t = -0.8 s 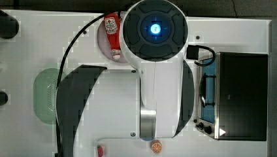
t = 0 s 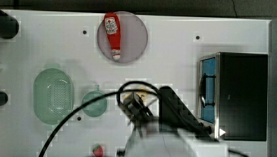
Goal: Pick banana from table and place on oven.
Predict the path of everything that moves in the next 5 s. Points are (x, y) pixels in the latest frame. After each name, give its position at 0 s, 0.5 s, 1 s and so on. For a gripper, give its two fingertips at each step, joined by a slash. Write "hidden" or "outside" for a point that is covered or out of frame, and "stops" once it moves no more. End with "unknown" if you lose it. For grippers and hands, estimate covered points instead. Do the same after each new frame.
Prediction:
yellow peeled toy banana: (138, 95) (138, 95) (138, 95) hidden hidden hidden (138, 91) (143, 94) (161, 87) (189, 89) (216, 91)
gripper: (162, 132)/(139, 103) (157, 106)/(142, 87) (155, 106)/(144, 89) (153, 91)/(142, 75) (145, 110)/(135, 97) (141, 102)/(137, 97) (141, 91)/(137, 86) (146, 96)/(141, 89) (168, 89)/(161, 79) (239, 90)/(233, 81) (253, 107)/(246, 100)

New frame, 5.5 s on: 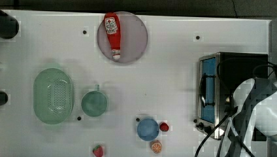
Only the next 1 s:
gripper: (262, 106)/(247, 93) (274, 100)/(251, 84) outside/(249, 95)

